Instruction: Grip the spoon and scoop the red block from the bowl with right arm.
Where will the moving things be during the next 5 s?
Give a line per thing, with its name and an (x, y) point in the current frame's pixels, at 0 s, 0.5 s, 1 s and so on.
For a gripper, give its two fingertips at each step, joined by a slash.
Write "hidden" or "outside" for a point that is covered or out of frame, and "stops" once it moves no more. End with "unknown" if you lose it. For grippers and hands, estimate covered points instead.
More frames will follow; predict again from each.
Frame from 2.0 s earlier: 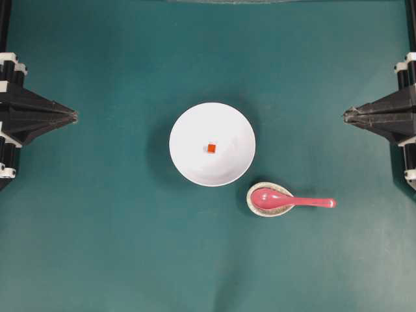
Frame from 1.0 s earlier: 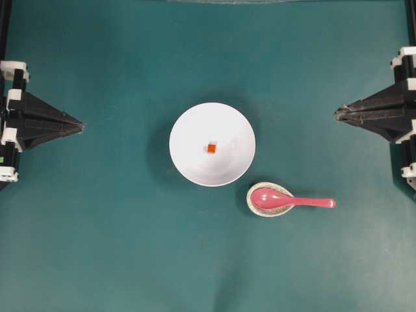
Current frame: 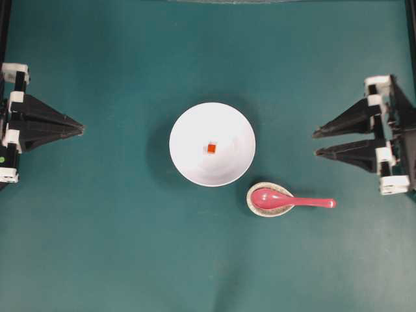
robot's right gripper: (321, 162)/(317, 125) (304, 176)/(303, 143) (313, 199)/(309, 168) (307, 214)/(306, 184) (304, 212)/(304, 182) (305, 211)/(305, 181) (303, 212)/(303, 182) (304, 211)/(303, 183) (304, 210)/(302, 184) (303, 208)/(302, 186) (312, 217)/(309, 193)

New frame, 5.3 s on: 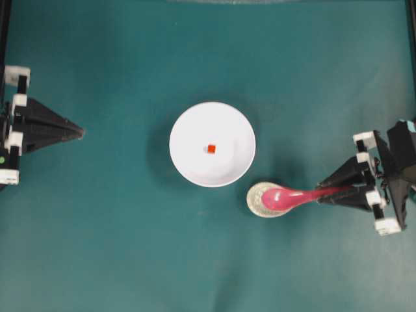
pink spoon: (302, 197) (289, 168) (271, 144) (242, 139) (239, 142) (241, 145) (241, 146) (228, 143) (212, 139) (206, 140) (207, 141)
small red block: (211, 148) (211, 148) (211, 148) (211, 148) (211, 148) (211, 148) (211, 148) (202, 146) (187, 143) stops
robot's right gripper: (322, 206)/(318, 182) (313, 165)/(312, 141) (300, 151)/(298, 126) (265, 143)/(268, 121) (254, 143)/(260, 121) (253, 145)/(259, 123) (250, 149)/(255, 127) (236, 146)/(241, 125) (217, 143)/(222, 122) (211, 142)/(216, 121) (211, 145)/(216, 123)

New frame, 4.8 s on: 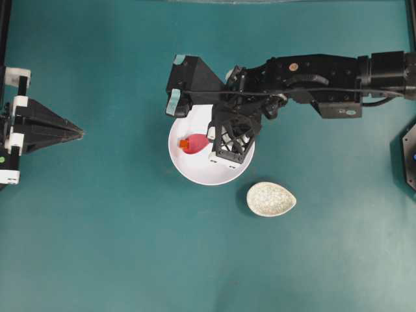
pink spoon: (207, 141) (208, 142) (210, 139) (209, 138) (211, 137) (215, 133) (215, 126) (223, 128) (236, 125) (229, 122) (225, 119)
small red block: (184, 144) (184, 144) (182, 139) (181, 136) (185, 136) (191, 132) (192, 124) (200, 127) (212, 124) (203, 123) (197, 122)
robot's right gripper: (211, 143)/(216, 122) (214, 145)/(219, 124) (217, 142)/(225, 122) (217, 142)/(225, 121) (217, 141)/(225, 122) (228, 140)/(235, 121) (228, 132)/(234, 111) (241, 140)/(245, 118) (257, 135)/(261, 113) (243, 130)/(247, 107) (242, 126)/(246, 104)

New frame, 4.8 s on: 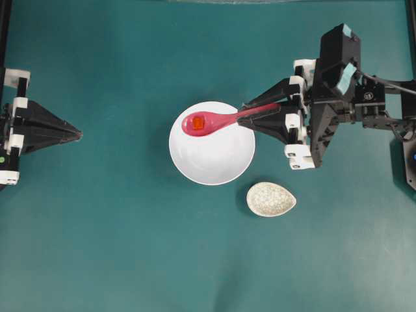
pink spoon: (226, 120) (224, 118) (222, 116) (222, 109) (223, 104) (223, 102) (222, 99) (233, 102) (262, 133) (288, 171) (291, 194)
small red block: (198, 123) (196, 122) (201, 138) (209, 166) (209, 161) (211, 152) stops
robot's left gripper: (84, 132)/(83, 138) (84, 132)/(83, 138) (83, 132)/(82, 137) (78, 132)/(78, 137) (76, 134)/(75, 139) stops
robot's right gripper: (242, 127)/(246, 105) (242, 125)/(246, 103) (242, 121)/(245, 106) (244, 115)/(247, 99) (244, 109)/(248, 93) (246, 107)/(250, 92) (246, 105)/(250, 91) (250, 105)/(254, 92) (294, 130)/(297, 119) (312, 170)/(315, 159) (309, 192)/(312, 180)

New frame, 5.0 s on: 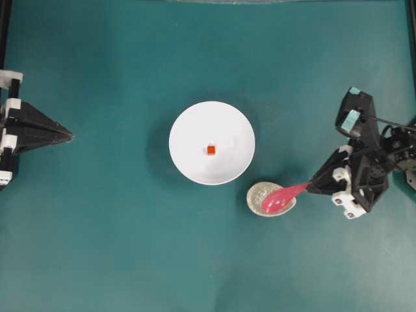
robot's right gripper: (308, 192)/(312, 180) (301, 191)/(306, 180) (306, 194)/(312, 183) (305, 201)/(315, 179) (312, 199)/(319, 161) (306, 197)/(307, 156) (314, 206)/(308, 169) (314, 217)/(305, 180) (302, 220)/(298, 183) (303, 218)/(303, 181) (305, 218)/(305, 182)

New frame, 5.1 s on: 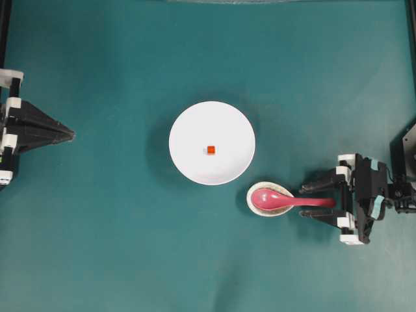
pink spoon: (289, 200) (289, 200) (289, 200) (289, 200) (288, 200) (287, 199) (284, 195) (269, 160) (253, 139) (244, 144) (239, 148)
robot's right gripper: (305, 218)/(305, 182) (303, 217)/(304, 182) (303, 214)/(303, 185) (304, 213)/(304, 186) (303, 212)/(304, 187) (304, 212)/(304, 190) (301, 206)/(300, 182) (289, 169)/(290, 145) (276, 141)/(279, 120) (262, 150)/(264, 127) (251, 151)/(251, 127)

